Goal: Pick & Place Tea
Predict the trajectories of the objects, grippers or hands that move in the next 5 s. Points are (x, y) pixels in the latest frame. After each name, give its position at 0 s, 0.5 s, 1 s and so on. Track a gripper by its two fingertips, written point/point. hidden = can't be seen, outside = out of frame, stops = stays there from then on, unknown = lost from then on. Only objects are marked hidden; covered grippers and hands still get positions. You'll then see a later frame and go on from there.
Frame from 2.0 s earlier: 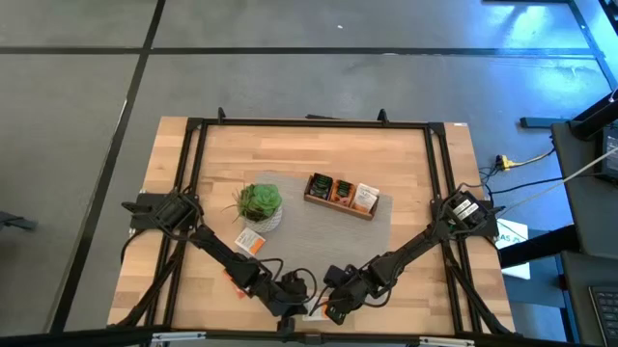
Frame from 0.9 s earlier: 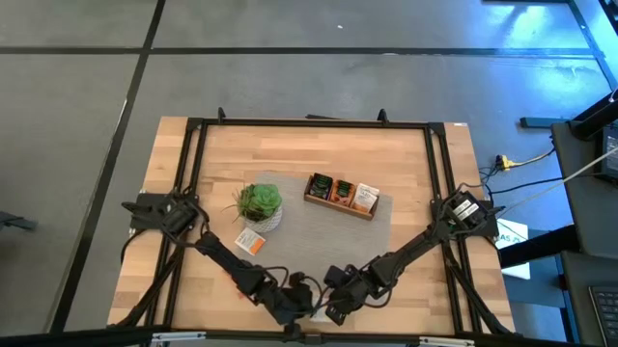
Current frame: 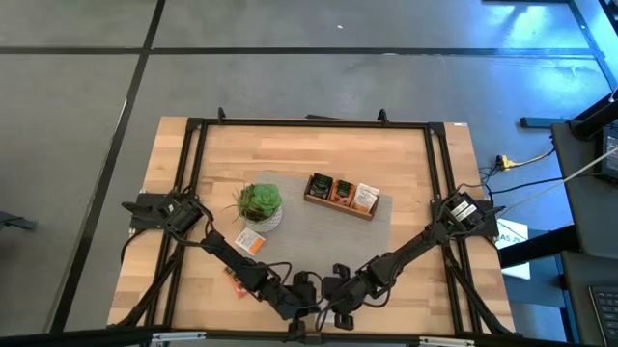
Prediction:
white and orange tea packet: (323, 312) (324, 312) (333, 284) (342, 257) (350, 230) (354, 214) (353, 216) (353, 225) (351, 232) (351, 235) (351, 239)
robot's left gripper: (317, 307)/(317, 307) (318, 306)/(318, 306) (313, 306)/(313, 306) (316, 293)/(315, 293) (330, 249)/(330, 249) (341, 227)/(343, 232) (344, 215)/(347, 222) (351, 229)/(352, 236) (352, 235)/(353, 242) stops
robot's right gripper: (327, 310)/(327, 301) (327, 306)/(327, 305) (331, 307)/(331, 306) (335, 280)/(335, 279) (353, 220)/(353, 220) (357, 208)/(357, 208) (356, 212)/(356, 211) (357, 222)/(358, 221) (358, 231)/(358, 229) (358, 232)/(358, 232) (357, 241)/(358, 236)

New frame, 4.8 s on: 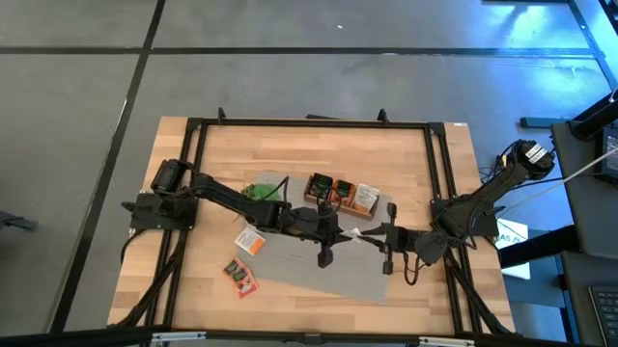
white and orange tea packet: (351, 235) (351, 244) (340, 243) (338, 246) (337, 247) (336, 248) (335, 249) (335, 250) (335, 249) (356, 225) (367, 201)
robot's left gripper: (352, 238)/(352, 238) (346, 246)/(346, 246) (333, 247)/(333, 247) (330, 249)/(330, 249) (329, 248)/(329, 248) (327, 250)/(327, 250) (327, 252)/(327, 252) (326, 253)/(326, 253) (326, 253)/(326, 253) (326, 253)/(326, 254) (338, 258)/(338, 258)
robot's right gripper: (358, 237)/(358, 234) (363, 240)/(364, 227) (354, 242)/(354, 229) (340, 245)/(340, 233) (340, 249)/(340, 246) (340, 247)/(340, 245) (335, 246)/(335, 240) (335, 249)/(334, 245) (334, 245)/(334, 244) (355, 226)/(355, 226) (371, 201)/(371, 201)

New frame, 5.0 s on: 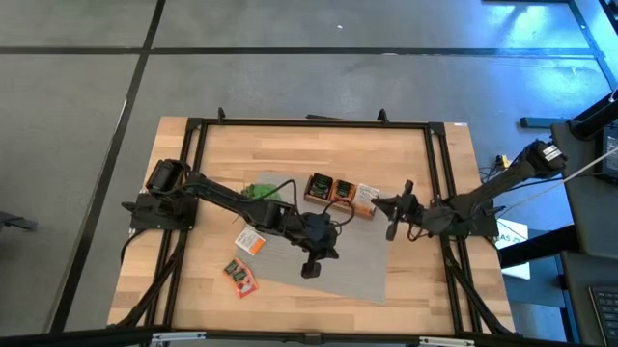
robot's left gripper: (338, 258)/(338, 258) (338, 258)/(338, 258) (338, 257)/(338, 258) (337, 257)/(337, 258) (336, 259)/(336, 260) (333, 260)/(333, 260) (316, 258)/(316, 259) (273, 265)/(273, 265) (266, 281)/(266, 281) (253, 270)/(258, 278) (239, 277)/(248, 289)
robot's right gripper: (371, 201)/(371, 201) (374, 199)/(374, 199) (375, 195)/(375, 195) (369, 196)/(369, 196) (367, 200)/(367, 199) (367, 200)/(367, 199) (365, 195)/(370, 187) (354, 215)/(356, 206) (354, 215)/(356, 207) (321, 247)/(321, 236) (291, 282)/(288, 271)

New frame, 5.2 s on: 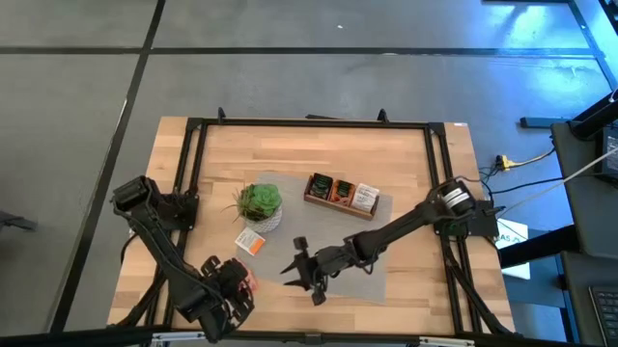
red-orange tea packet: (241, 280) (241, 280) (241, 280) (241, 279) (241, 277) (253, 281) (283, 272) (309, 254) (316, 247) stops
robot's left gripper: (239, 277)/(248, 288) (229, 275)/(238, 285) (234, 271)/(242, 279) (235, 271)/(242, 277) (237, 272)/(239, 274) (240, 275)/(240, 275) (284, 265)/(284, 265) (315, 242)/(315, 242) (314, 235)/(314, 235) stops
robot's right gripper: (285, 285)/(282, 274) (280, 286)/(277, 276) (280, 286)/(277, 276) (280, 286)/(277, 277) (280, 285)/(277, 275) (290, 279)/(286, 270) (315, 263)/(313, 253) (325, 256)/(325, 247) (320, 242)/(322, 232) (318, 238)/(320, 229) (319, 236)/(319, 235)

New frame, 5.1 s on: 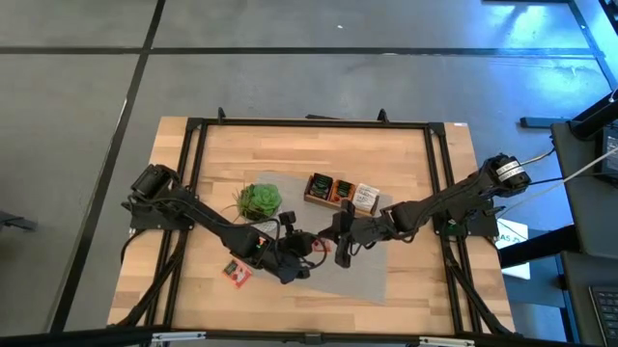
red-orange tea packet: (320, 245) (334, 227) (348, 208) (345, 201) (343, 196) (343, 195) (343, 194) (342, 193) (342, 193) (342, 193) (339, 186)
robot's left gripper: (317, 236)/(317, 236) (315, 236)/(316, 241) (296, 232)/(299, 241) (297, 230)/(300, 239) (297, 233)/(300, 242) stops
robot's right gripper: (319, 236)/(319, 235) (322, 231)/(322, 230) (349, 207)/(349, 207) (348, 198)/(349, 197) (344, 194)/(344, 194) (344, 193)/(345, 193) (346, 194)/(346, 194) (344, 199)/(346, 197) (347, 197)/(352, 192) (352, 234)/(353, 227) (359, 227)/(361, 221)

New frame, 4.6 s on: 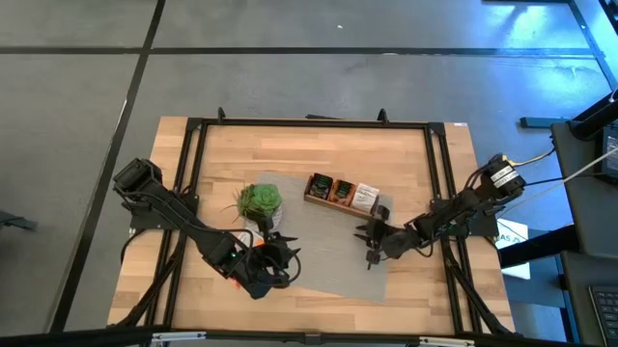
white and orange tea packet: (364, 200) (361, 188) stops
red-orange tea packet: (342, 193) (338, 184) stops
red-orange tea packet: (238, 274) hidden hidden (246, 273) stops
wooden tea organizer box: (341, 198) (338, 188) stops
robot's left gripper: (298, 239)/(300, 248) (298, 238)/(301, 247) (295, 251)/(296, 261) (255, 257)/(260, 264) (231, 266)/(237, 272) (233, 268)/(239, 273) (234, 269)/(240, 274) (234, 268)/(241, 272) (235, 276)/(238, 281) (235, 279)/(239, 283) (241, 273)/(246, 276)
robot's right gripper: (354, 235)/(356, 228) (359, 223)/(361, 217) (352, 224)/(353, 217) (318, 251)/(318, 243) (276, 275)/(275, 267) (259, 281)/(258, 273) (264, 279)/(263, 272) stops

